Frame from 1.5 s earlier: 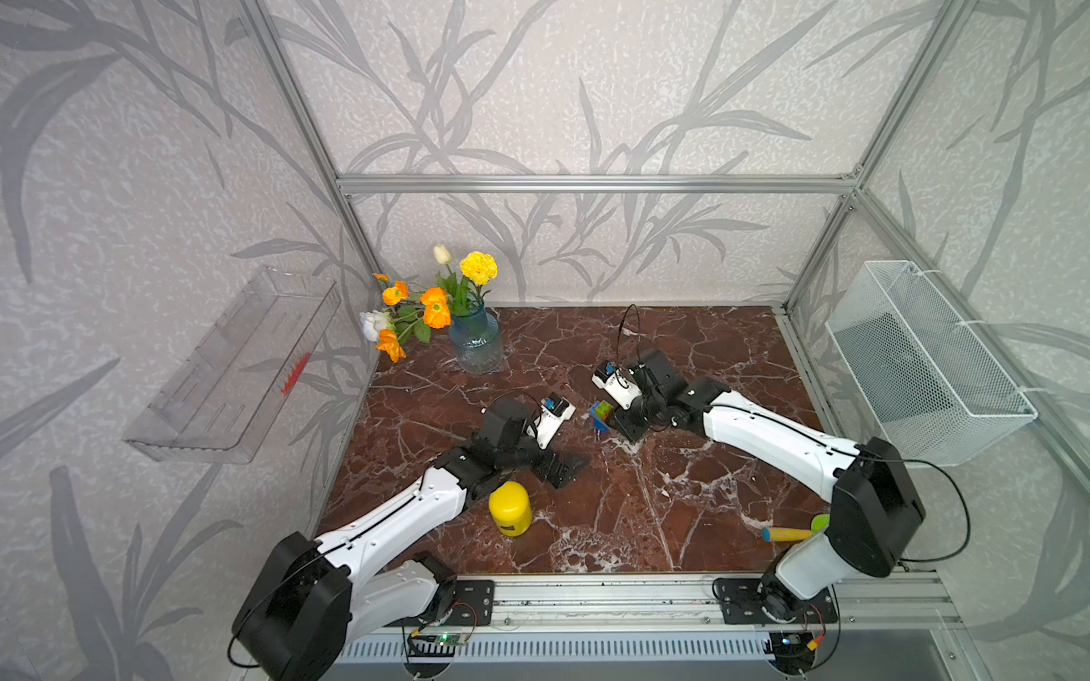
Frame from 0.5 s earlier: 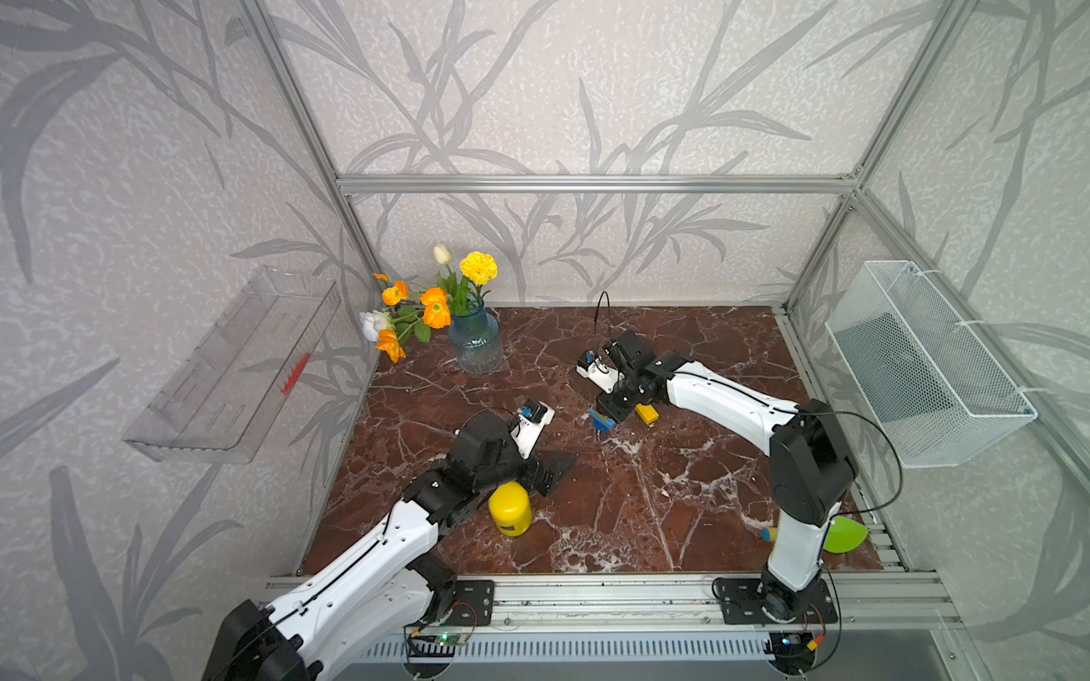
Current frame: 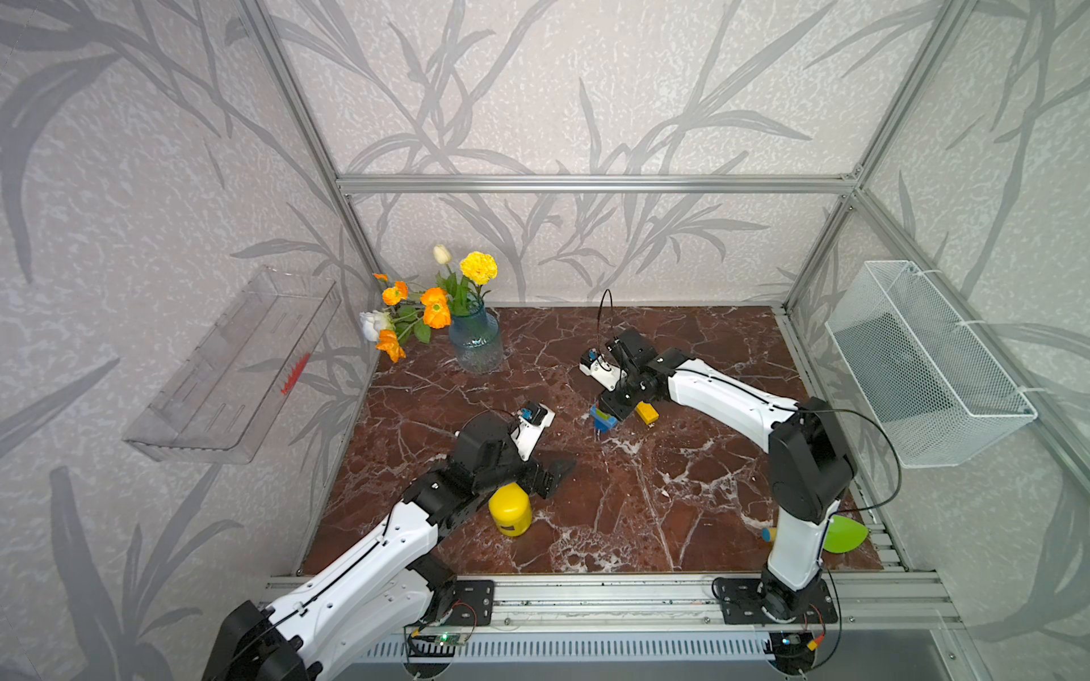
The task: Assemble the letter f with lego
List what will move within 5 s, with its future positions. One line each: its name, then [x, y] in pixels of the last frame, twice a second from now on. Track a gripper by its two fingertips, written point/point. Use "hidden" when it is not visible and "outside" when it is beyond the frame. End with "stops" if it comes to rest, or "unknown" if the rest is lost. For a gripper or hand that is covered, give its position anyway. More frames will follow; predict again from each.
robot's left gripper: [542, 436]/[575, 464] [543, 436]/[575, 464] [544, 437]/[576, 466] [545, 438]/[576, 467] [545, 439]/[576, 469] [545, 439]/[576, 469] [556, 445]/[583, 476] [574, 453]/[598, 486] stops
robot's right gripper: [601, 407]/[609, 399] [599, 407]/[607, 398] [599, 410]/[607, 402] [597, 410]/[605, 402] [597, 408]/[605, 400] [597, 415]/[609, 403] [614, 397]/[630, 383] [632, 407]/[649, 396] stops

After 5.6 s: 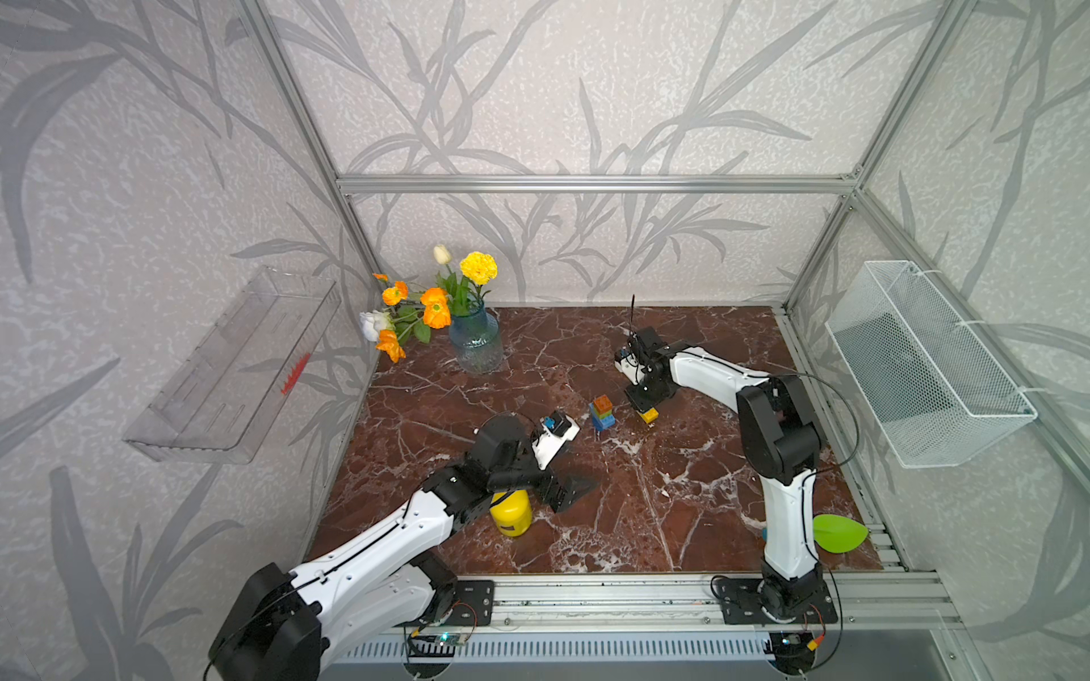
yellow lego brick: [645, 412] [643, 405] [628, 399] [616, 400] [610, 404] stops
robot's right gripper: [633, 405]/[643, 399] [629, 400]/[639, 395] [614, 393]/[624, 386] [599, 391]/[610, 384] [595, 399]/[606, 392] stops

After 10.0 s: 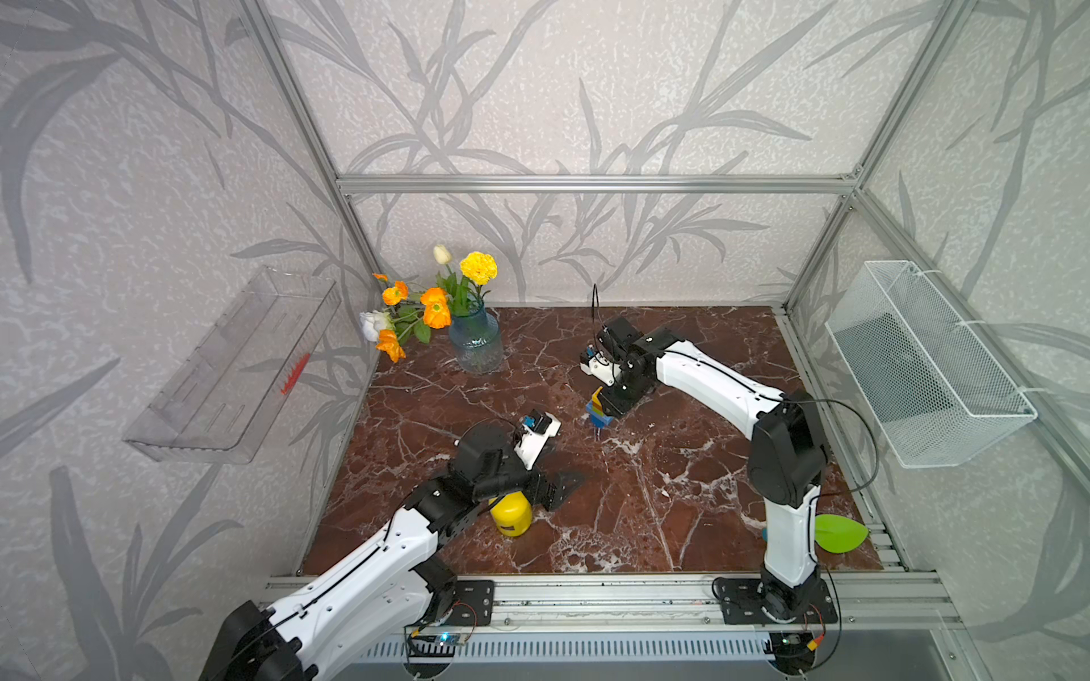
robot's right gripper: [604, 412]/[617, 400] [605, 413]/[615, 403] [608, 410]/[617, 402] [623, 405]/[631, 403] [619, 409]/[626, 409] [616, 414]/[623, 417] [617, 416]/[626, 418] [621, 414]/[631, 417] [629, 417]/[638, 419] [620, 426]/[628, 423] [617, 426]/[621, 425]

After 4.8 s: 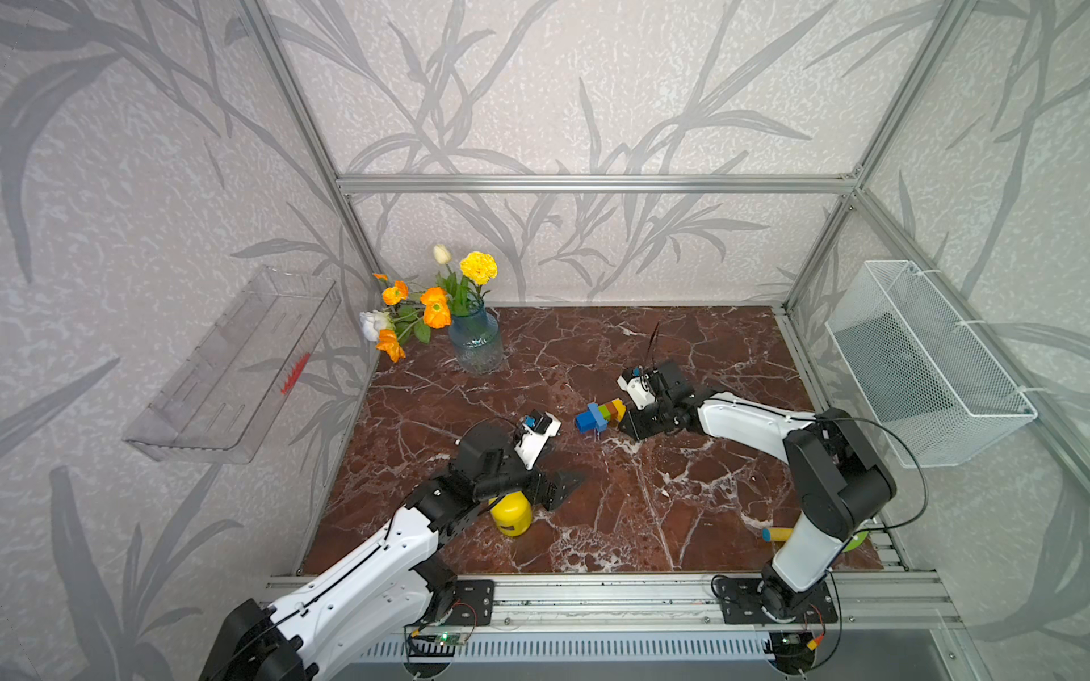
robot's left gripper: [556, 448]/[584, 478] [556, 448]/[585, 478] [556, 448]/[585, 478] [557, 449]/[585, 479] [544, 433]/[578, 458] [486, 380]/[536, 388] [428, 371]/[481, 366] [406, 409]/[451, 397] [418, 404]/[462, 394] [426, 402]/[471, 395] [424, 396]/[467, 389]
robot's right gripper: [618, 429]/[623, 427] [617, 430]/[621, 428] [617, 428]/[621, 427] [614, 409]/[618, 408] [626, 396]/[633, 394] [686, 371]/[714, 368] [698, 386]/[737, 383] [704, 387]/[746, 384] [698, 391]/[738, 387] [697, 397]/[736, 393] [695, 401]/[734, 395]

